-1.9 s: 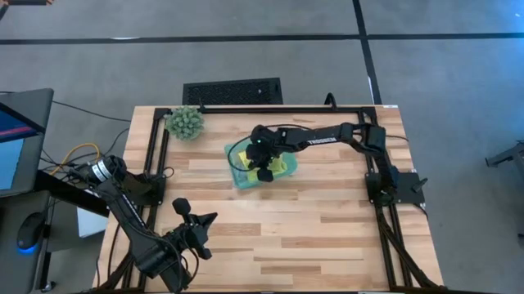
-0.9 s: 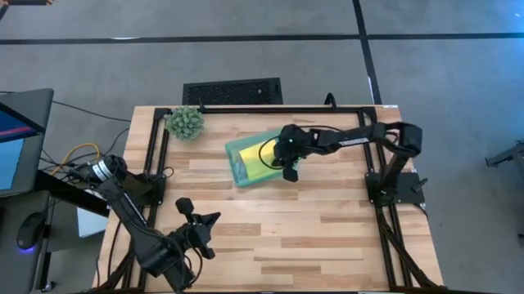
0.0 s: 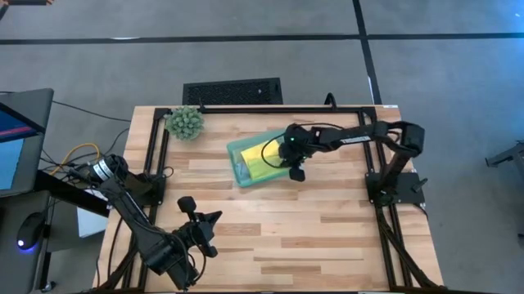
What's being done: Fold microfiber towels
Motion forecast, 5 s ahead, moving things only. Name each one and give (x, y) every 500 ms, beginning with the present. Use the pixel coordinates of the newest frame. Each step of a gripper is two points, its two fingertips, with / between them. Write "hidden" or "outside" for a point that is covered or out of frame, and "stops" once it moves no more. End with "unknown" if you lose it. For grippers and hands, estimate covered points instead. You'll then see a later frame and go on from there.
robot's left gripper: (221, 211)/(221, 211) (221, 211)/(221, 211) (221, 211)/(221, 211) (222, 212)/(222, 212) (250, 220)/(250, 220) (259, 212)/(259, 212) (219, 178)/(219, 178) (211, 177)/(211, 177) (212, 175)/(212, 175) (206, 171)/(206, 171) (203, 178)/(203, 178)
robot's right gripper: (280, 168)/(280, 167) (276, 163)/(276, 162) (279, 154)/(279, 154) (282, 152)/(282, 151) (318, 207)/(317, 205) (333, 210)/(333, 209) (347, 203)/(347, 202) (350, 202)/(350, 201) (334, 192)/(333, 192) (330, 180)/(329, 179) (331, 185)/(331, 185)

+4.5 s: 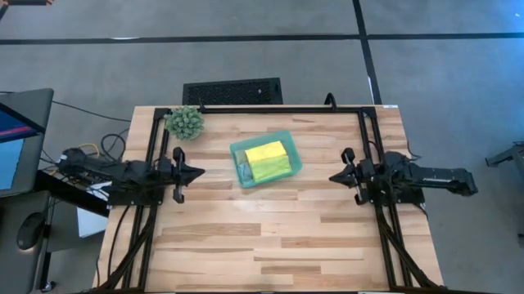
robot's right gripper: (330, 180)/(329, 179) (331, 185)/(331, 185) (329, 174)/(329, 173) (327, 161)/(327, 161) (328, 181)/(327, 180) stops

